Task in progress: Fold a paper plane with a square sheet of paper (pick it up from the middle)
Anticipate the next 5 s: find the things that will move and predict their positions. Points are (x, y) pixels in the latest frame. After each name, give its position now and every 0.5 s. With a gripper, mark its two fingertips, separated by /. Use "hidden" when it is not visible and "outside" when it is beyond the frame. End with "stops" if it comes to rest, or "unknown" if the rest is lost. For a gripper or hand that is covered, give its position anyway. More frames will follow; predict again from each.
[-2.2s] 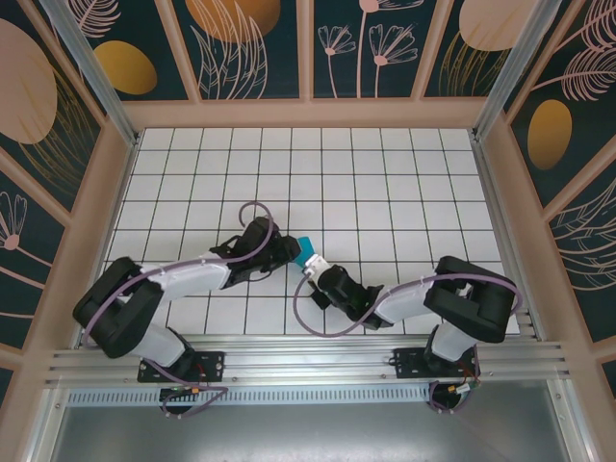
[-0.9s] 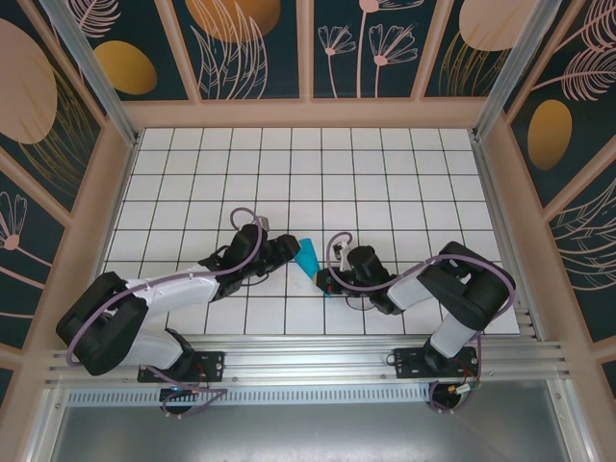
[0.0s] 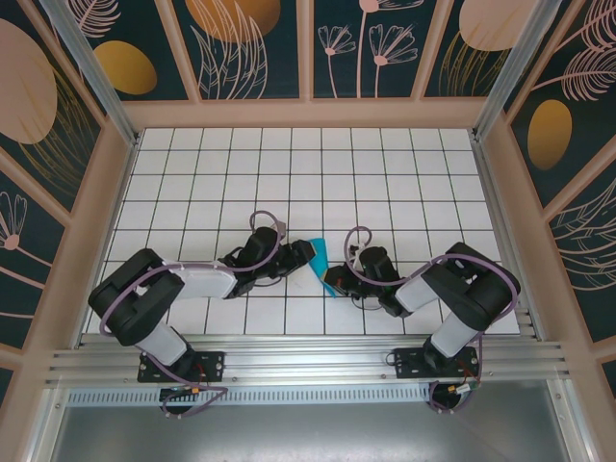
robot's left gripper: (302, 259)/(314, 252) (314, 256)/(325, 248) (318, 255)/(329, 248) (318, 252)/(329, 246) (322, 256)/(333, 250) (329, 256)/(339, 249) stops
robot's right gripper: (323, 276)/(323, 277) (324, 277)/(325, 277) (326, 276)/(328, 277) (329, 276)/(329, 277) (331, 276)/(331, 277) (331, 276)/(331, 277) (331, 276)/(332, 276) (334, 279)/(337, 281) (335, 286)/(336, 287) stops

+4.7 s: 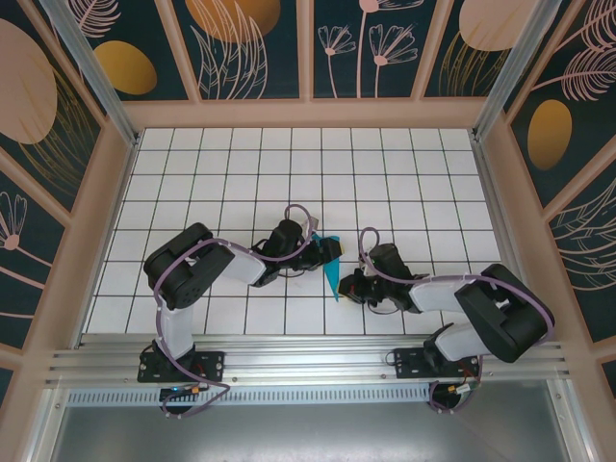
robot's right gripper: (337, 291)/(338, 291) (340, 288)/(342, 289) (330, 279)/(330, 279) (333, 287)/(334, 287) (337, 290)/(337, 290) (338, 294)/(338, 294) (336, 286)/(336, 286) (336, 275)/(337, 276) (325, 277)/(326, 278) (331, 285)/(331, 285) (331, 286)/(331, 286)

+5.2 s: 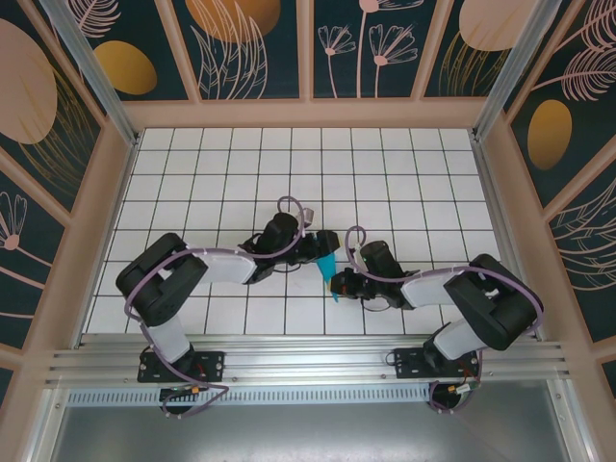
robot's left gripper: (327, 249)/(340, 242) (324, 260)/(334, 254) (327, 258)/(339, 253) (327, 257)/(339, 252) (327, 256)/(338, 251) (322, 249)/(334, 244) (321, 245)/(333, 240) (310, 233)/(324, 229) (302, 221)/(316, 218) (324, 250)/(330, 248) (323, 253)/(330, 251)

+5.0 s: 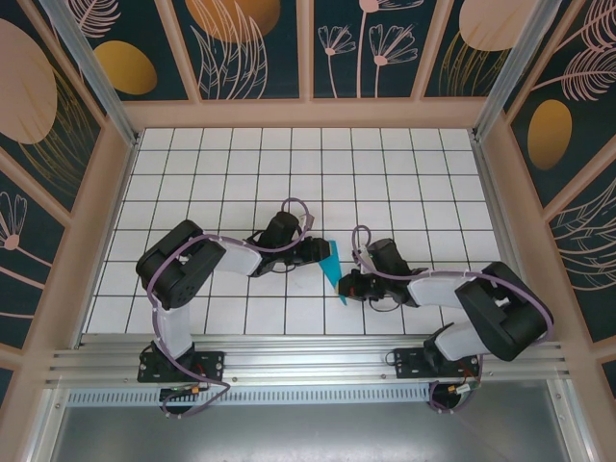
robot's left gripper: (323, 253)/(330, 251) (323, 253)/(331, 251) (323, 253)/(331, 251) (328, 246)/(335, 243) (335, 258)/(342, 254) stops
robot's right gripper: (337, 290)/(337, 290) (330, 278)/(331, 278) (329, 279)/(330, 279) (330, 279)/(330, 279) (332, 281)/(332, 281) (334, 287)/(335, 287) (337, 293)/(337, 293) (338, 297)/(338, 297) (340, 299)/(340, 300) (342, 303)/(342, 303) (337, 301)/(338, 301)

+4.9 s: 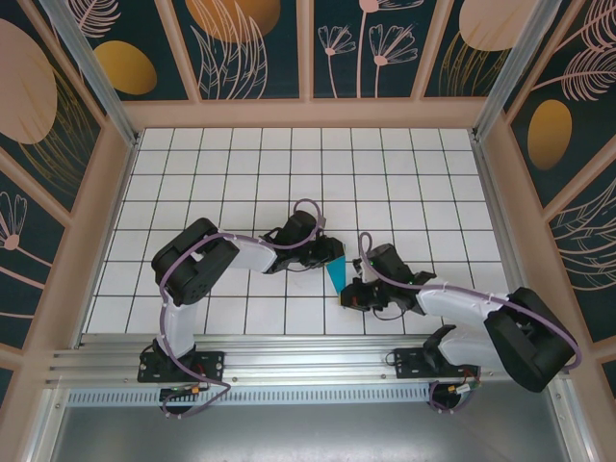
blue folded paper plane: (336, 266) (337, 266) (337, 265) (337, 264) (330, 261) (328, 261) (327, 264) (321, 268) stops
robot's left gripper: (336, 256)/(343, 252) (336, 256)/(343, 252) (337, 255)/(343, 252) (337, 255)/(344, 251) (315, 238)/(331, 233) (316, 244)/(336, 242) (309, 254)/(322, 253) (307, 259)/(308, 259) stops
robot's right gripper: (340, 302)/(340, 302) (339, 306)/(339, 306) (339, 301)/(339, 301) (340, 300)/(340, 300) (363, 280)/(367, 283) (360, 272)/(368, 277) (355, 266)/(365, 271) (337, 266)/(348, 270) (328, 266)/(339, 269) (321, 274)/(332, 275) (320, 275)/(330, 275)

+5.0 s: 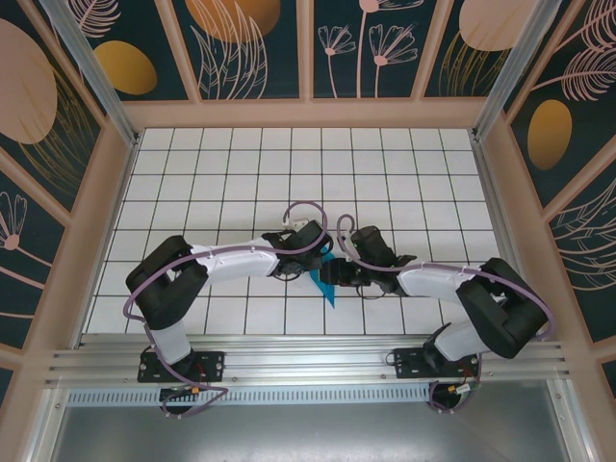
blue folded paper plane: (322, 271) (324, 270) (324, 256) (324, 243) (321, 241) stops
robot's left gripper: (308, 258)/(309, 258) (307, 258)/(309, 258) (297, 253)/(314, 249) (259, 256)/(277, 248) (257, 257)/(275, 248) (258, 258)/(276, 249) (258, 259)/(276, 250) (255, 257)/(274, 248) (231, 247)/(258, 236) (172, 240)/(205, 223) (148, 239)/(182, 222)
robot's right gripper: (320, 275)/(331, 275) (322, 279)/(330, 278) (327, 271)/(328, 271) (327, 251)/(329, 251) (322, 249)/(329, 248) (320, 248)/(330, 248) (318, 247)/(329, 247) (318, 231)/(336, 231) (393, 202)/(419, 211) (426, 222)/(452, 230) (417, 210)/(441, 213)

